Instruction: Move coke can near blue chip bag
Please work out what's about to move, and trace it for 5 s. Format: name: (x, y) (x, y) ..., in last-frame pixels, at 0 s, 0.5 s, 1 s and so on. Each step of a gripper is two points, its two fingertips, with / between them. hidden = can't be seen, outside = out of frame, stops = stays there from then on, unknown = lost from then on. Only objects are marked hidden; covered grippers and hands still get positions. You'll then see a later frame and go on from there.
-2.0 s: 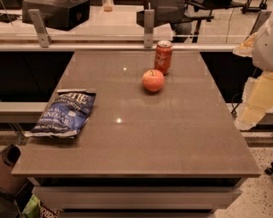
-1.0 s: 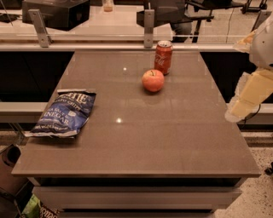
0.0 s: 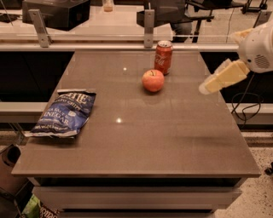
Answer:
white robot gripper with yellow fingers: (202, 89)/(230, 36) (189, 77)/(220, 33) (179, 70)/(210, 34) (172, 65)/(203, 34) (168, 63)/(200, 34) (166, 62)/(196, 36) (163, 62)/(192, 38) (159, 64)/(189, 40) (155, 65)/(186, 41) (153, 62)/(182, 41) (151, 59)/(177, 41)

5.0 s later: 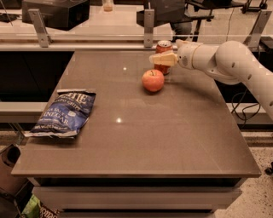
red coke can: (163, 58) (164, 57) (163, 57) (163, 55) (166, 51) (169, 47) (171, 44) (171, 46) (168, 53) (160, 64) (150, 75)
white robot gripper with yellow fingers: (151, 59)/(177, 41) (154, 55)/(162, 46) (154, 55)/(161, 46) (154, 53)/(161, 45) (157, 49)/(164, 40) (160, 45)/(167, 35) (161, 43)/(169, 31) (160, 45)/(168, 32) (156, 52)/(165, 38) (148, 63)/(157, 48) (137, 75)/(147, 59)

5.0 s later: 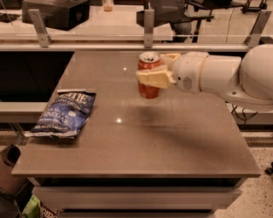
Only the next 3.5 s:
red coke can: (150, 75) (139, 86) (128, 95) (120, 102) (115, 106) (111, 108) stops
white robot gripper with yellow fingers: (137, 75)/(147, 59) (126, 86)/(136, 71) (116, 96)/(125, 80) (107, 104)/(117, 86) (102, 108)/(111, 89) (98, 111)/(107, 91) (97, 110)/(106, 91) (96, 111)/(106, 90)

